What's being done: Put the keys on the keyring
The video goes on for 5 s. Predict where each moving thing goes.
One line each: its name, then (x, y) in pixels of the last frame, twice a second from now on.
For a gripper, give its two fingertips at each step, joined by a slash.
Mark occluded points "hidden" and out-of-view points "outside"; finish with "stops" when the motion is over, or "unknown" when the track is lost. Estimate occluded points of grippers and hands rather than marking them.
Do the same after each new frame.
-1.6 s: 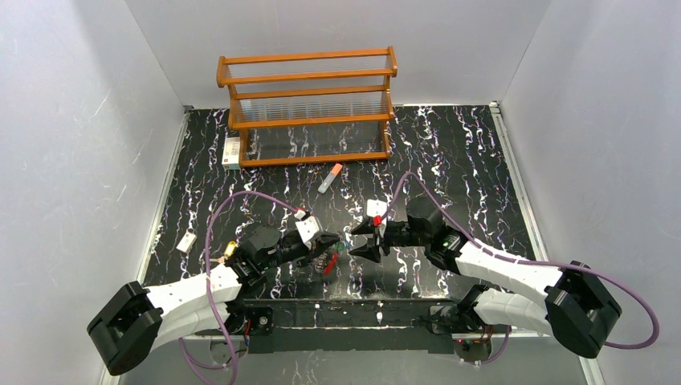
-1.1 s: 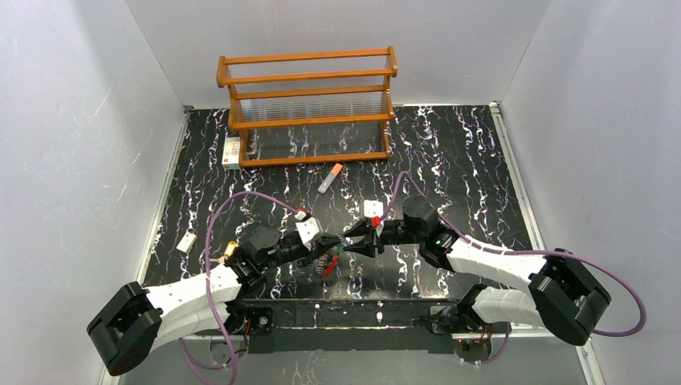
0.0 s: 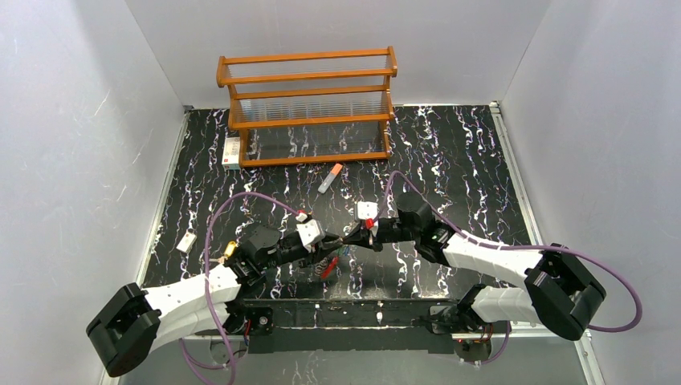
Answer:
robot's left gripper: (343, 238)/(344, 243) (341, 231)/(343, 241) (348, 237)/(349, 245) (351, 244)/(352, 249) stops
robot's right gripper: (343, 241)/(343, 241) (354, 247)/(354, 247) (355, 250)/(355, 250) (352, 250)/(352, 250) (351, 249)/(351, 249) (351, 249)/(351, 249) (351, 249)/(351, 249) (358, 245)/(363, 227) (354, 250)/(353, 236) (351, 249)/(351, 241) (350, 245)/(350, 245)

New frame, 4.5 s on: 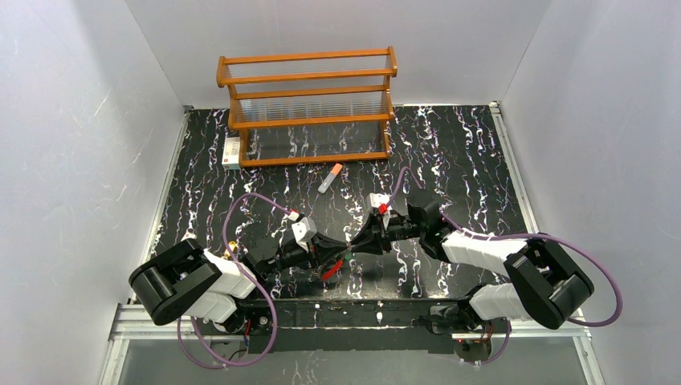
green-tagged key: (347, 256) (348, 256) (359, 261) (361, 265) (360, 267) (359, 268) (356, 264) (353, 260) stops
robot's right gripper: (351, 249)/(351, 242) (350, 245)/(350, 245) (358, 250)/(358, 250) (359, 251)/(359, 251) (358, 254)/(358, 254) (358, 255)/(358, 255) (353, 252)/(355, 241) (358, 252)/(359, 235) (355, 251)/(354, 238) (354, 248)/(353, 241) (353, 246)/(353, 245)

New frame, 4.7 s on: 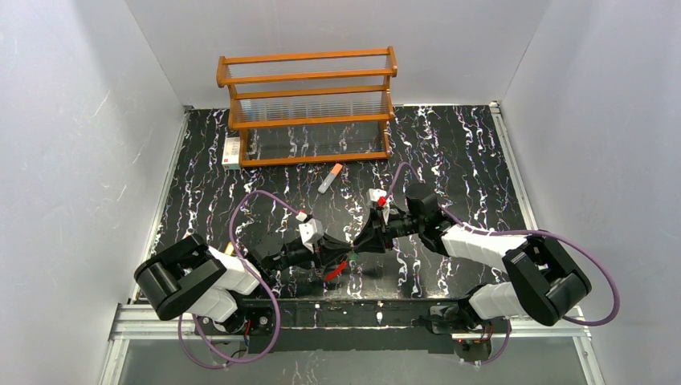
green-tagged key: (351, 257) (351, 257) (356, 263) (358, 268) (358, 270) (358, 271) (355, 266) (351, 260) (350, 257) (351, 256) (357, 257)
robot's right gripper: (354, 249)/(353, 243) (353, 247)/(353, 247) (356, 248)/(356, 248) (358, 257)/(358, 257) (356, 257)/(356, 257) (356, 257)/(356, 257) (356, 258)/(358, 242) (357, 253)/(358, 236) (354, 251)/(353, 242) stops

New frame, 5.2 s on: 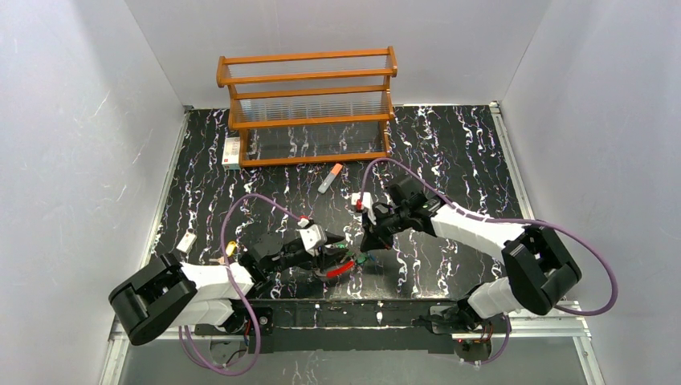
green-tagged key: (361, 258) (362, 264) (358, 265) (356, 264) (348, 260) stops
blue-tagged key: (363, 259) (368, 264) hidden hidden hidden hidden hidden hidden (347, 262) hidden hidden
robot's left gripper: (349, 239)/(351, 247) (352, 247)/(353, 255) (356, 253)/(356, 256) (355, 255)/(355, 255) (352, 246)/(352, 246) stops

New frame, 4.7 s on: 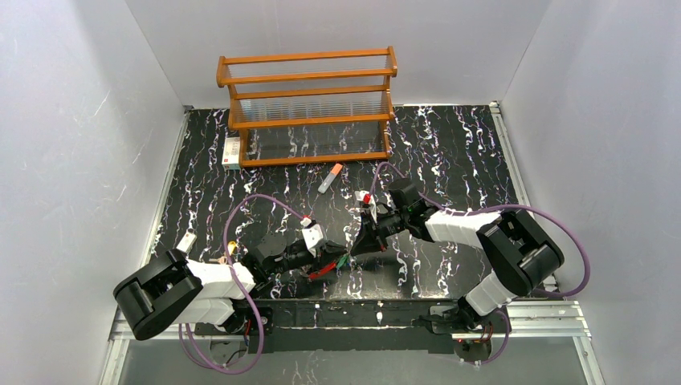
green-tagged key: (342, 262) (344, 256) (344, 256) (342, 254) (335, 244) (335, 245) (343, 255) (346, 258) (347, 259) (338, 254) (342, 252)
robot's left gripper: (350, 248)/(350, 248) (351, 244)/(351, 244) (351, 244)/(351, 244) (351, 245)/(351, 245) (345, 235)/(348, 242) (342, 234)/(345, 245) (345, 243)/(346, 252) (348, 250)/(349, 252) (350, 249)/(350, 249) (340, 244)/(340, 244) (344, 240)/(344, 240)
robot's right gripper: (351, 253)/(351, 253) (354, 253)/(353, 243) (350, 249)/(349, 240) (347, 248)/(347, 248) (351, 247)/(351, 247) (348, 250)/(348, 250) (350, 252)/(350, 252) (349, 252)/(349, 252) (349, 252)/(349, 252) (351, 244)/(351, 232) (345, 244)/(343, 236)

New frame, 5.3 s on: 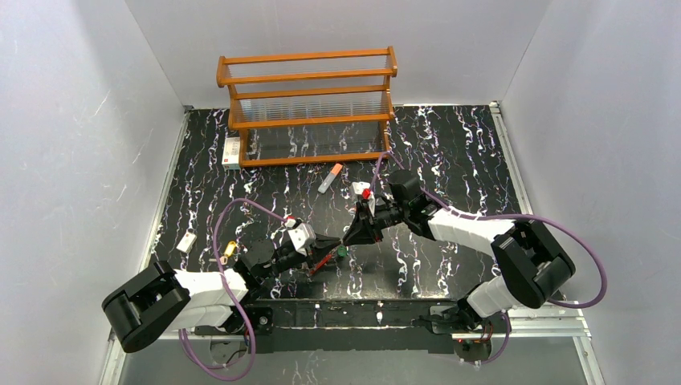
robot's left gripper: (344, 240)/(344, 240) (342, 236)/(345, 243) (342, 237)/(346, 249) (350, 246)/(351, 252) (352, 249)/(352, 252) (352, 251)/(352, 251) (348, 244)/(348, 244) stops
robot's right gripper: (344, 243)/(343, 240) (346, 241)/(346, 241) (350, 252)/(350, 252) (350, 253)/(350, 253) (349, 253)/(349, 253) (349, 255)/(349, 252) (349, 247)/(350, 234) (347, 240)/(347, 236) (347, 243)/(347, 238) (347, 241)/(347, 240) (349, 243)/(349, 243)

